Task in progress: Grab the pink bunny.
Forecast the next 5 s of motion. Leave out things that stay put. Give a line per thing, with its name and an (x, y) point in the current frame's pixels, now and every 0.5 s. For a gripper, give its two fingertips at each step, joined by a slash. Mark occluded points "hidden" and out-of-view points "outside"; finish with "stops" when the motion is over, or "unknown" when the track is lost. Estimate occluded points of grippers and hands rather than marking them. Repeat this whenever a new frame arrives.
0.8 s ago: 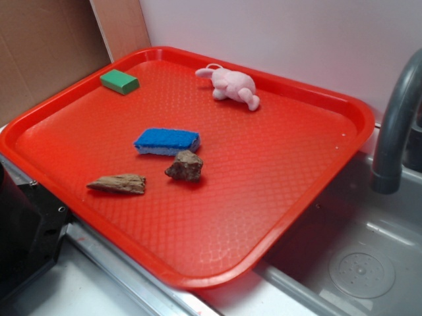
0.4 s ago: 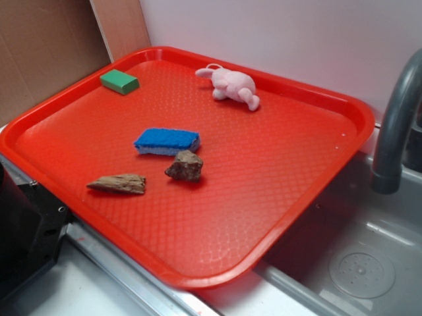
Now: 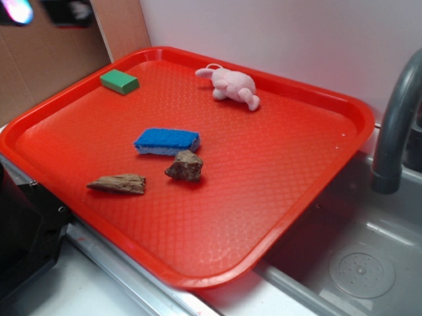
pink plush bunny: (232, 86) (232, 86) (232, 86) (232, 88) (227, 89) (224, 82) (223, 81) (220, 80) (217, 77) (217, 77) (233, 79)
blue sponge: (167, 142) (167, 142) (167, 142) (167, 142) (167, 142) (167, 142) (167, 142) (167, 142) (167, 143) (166, 144) (156, 148)
robot's right gripper: (35, 27)/(85, 28) (142, 48)/(195, 38) (191, 61)/(238, 49) (202, 84)/(247, 76) (188, 113)/(220, 110) (169, 61)/(183, 63) (182, 33)/(208, 46) (197, 55)/(209, 85) (207, 80)/(217, 111) (194, 98)/(205, 122) (178, 98)/(184, 108)

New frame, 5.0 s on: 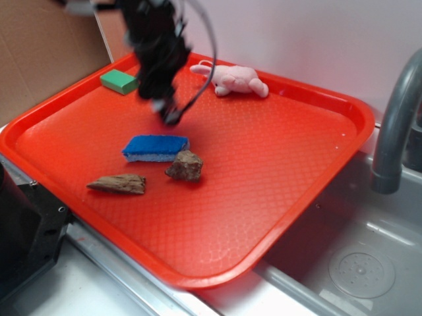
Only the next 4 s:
pink plush bunny: (233, 79) (233, 79) (233, 79) (233, 79) (233, 79) (234, 78) (236, 77) (180, 51) (86, 9)
robot's right gripper: (178, 98)/(184, 108) (187, 68)/(202, 86) (204, 65)/(217, 96) (213, 65)/(225, 96) (220, 59)/(231, 91) (229, 68)/(241, 99) (231, 73)/(241, 95) (196, 75)/(209, 93) (96, 13)/(114, 17)

